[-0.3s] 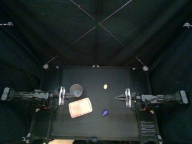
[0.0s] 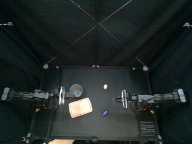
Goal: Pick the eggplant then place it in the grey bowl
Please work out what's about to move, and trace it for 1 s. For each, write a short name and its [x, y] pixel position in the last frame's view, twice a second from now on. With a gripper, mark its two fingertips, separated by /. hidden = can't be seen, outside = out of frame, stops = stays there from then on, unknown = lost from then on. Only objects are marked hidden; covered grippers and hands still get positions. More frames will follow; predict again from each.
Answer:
right gripper: [112, 100]/[112, 99] [111, 111]/[110, 106] [106, 116]/[105, 111]

